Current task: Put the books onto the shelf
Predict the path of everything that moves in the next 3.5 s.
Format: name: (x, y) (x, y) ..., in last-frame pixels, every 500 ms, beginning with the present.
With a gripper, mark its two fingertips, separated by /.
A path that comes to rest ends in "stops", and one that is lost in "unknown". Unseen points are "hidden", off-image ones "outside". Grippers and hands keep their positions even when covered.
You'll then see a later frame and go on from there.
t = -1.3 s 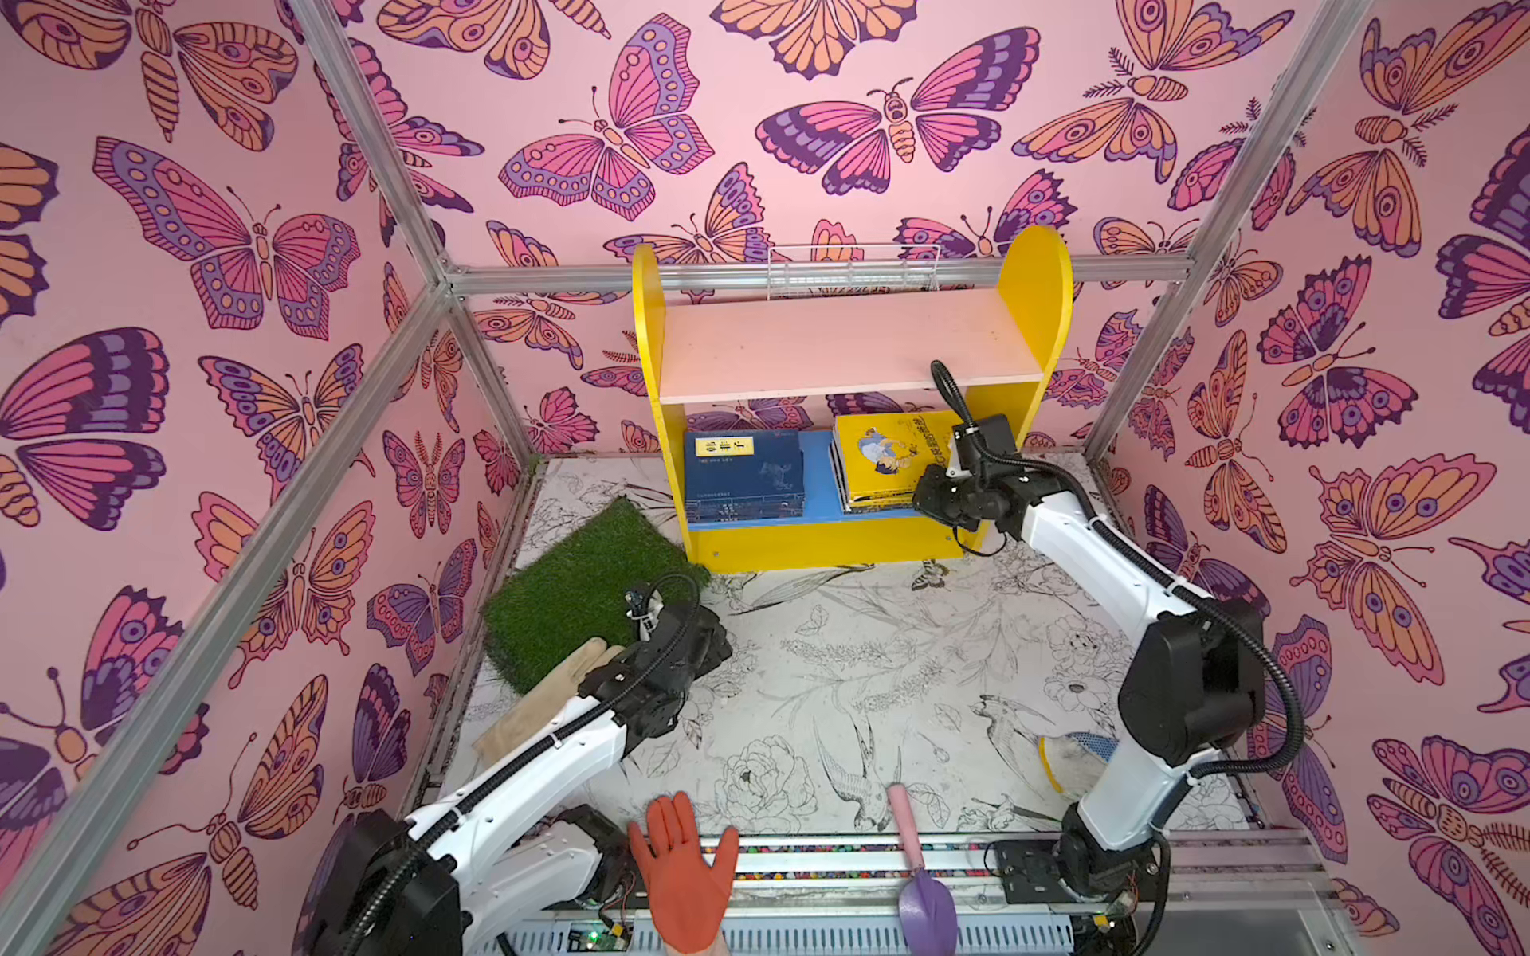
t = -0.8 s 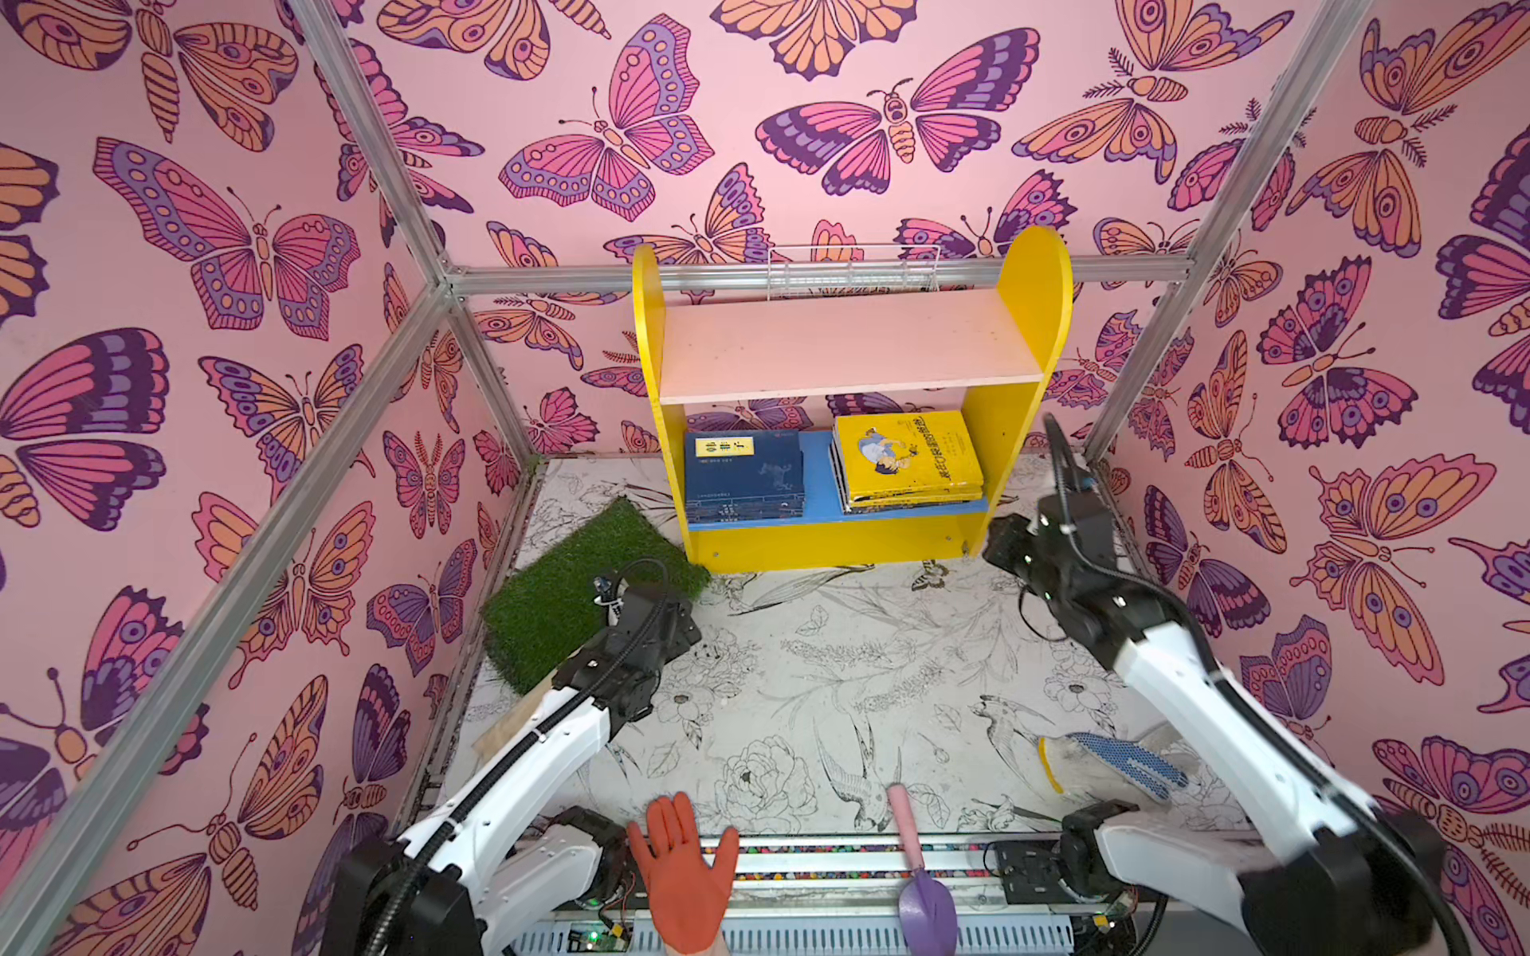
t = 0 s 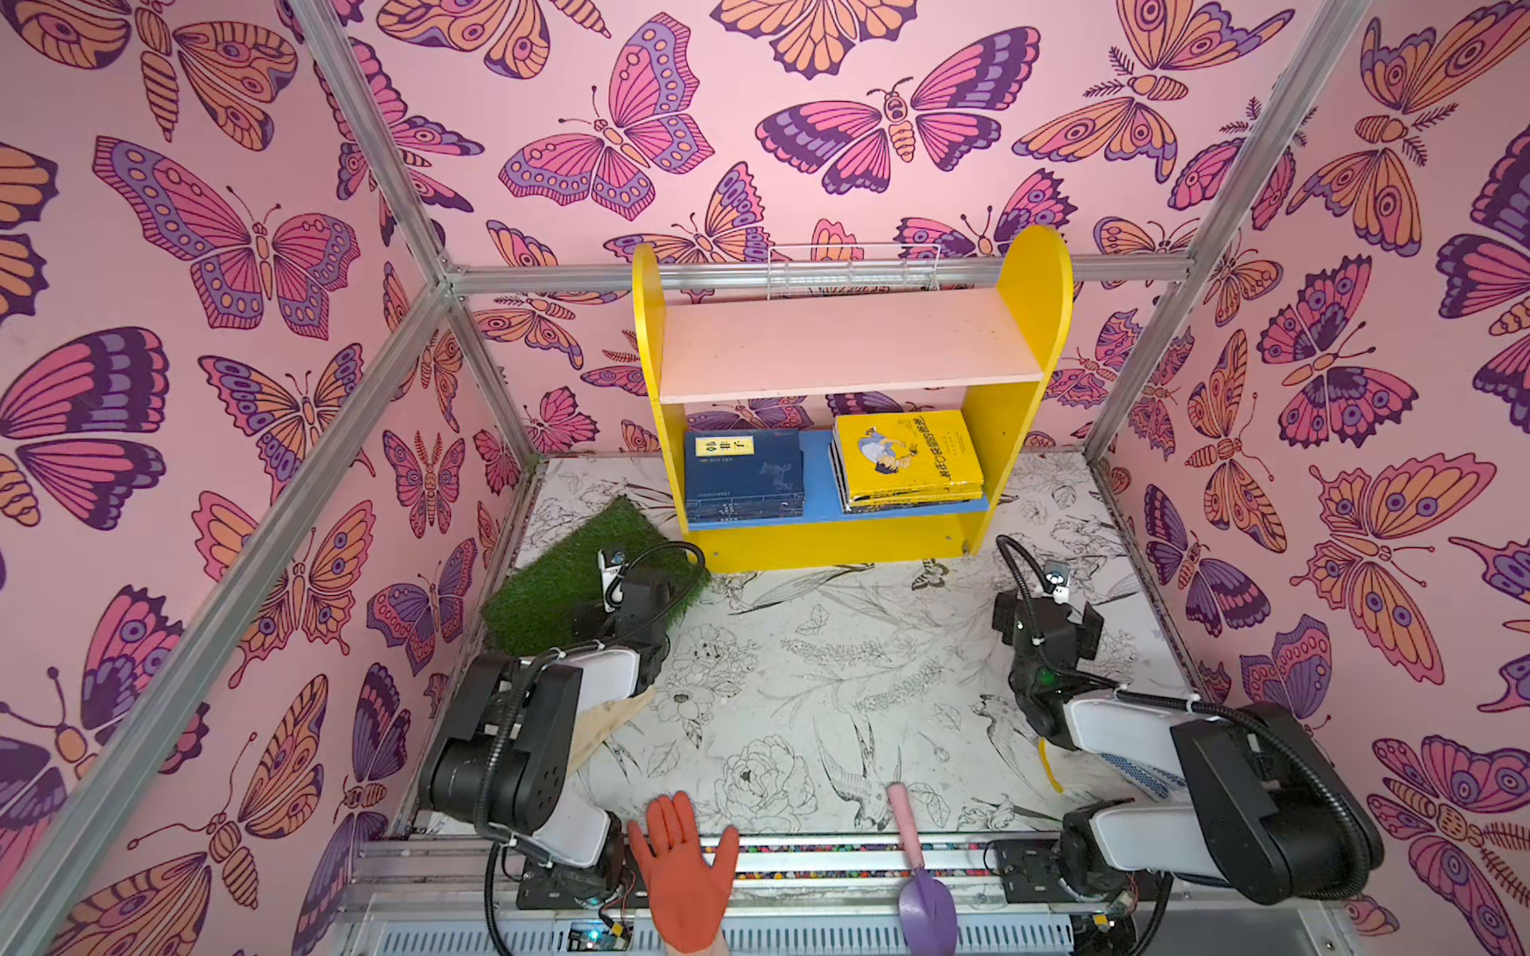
left gripper: (581, 619)/(588, 633) (547, 631)/(550, 609) (540, 636)/(544, 616) (540, 633)/(545, 614) (574, 608)/(595, 601) (581, 607)/(605, 602) stops

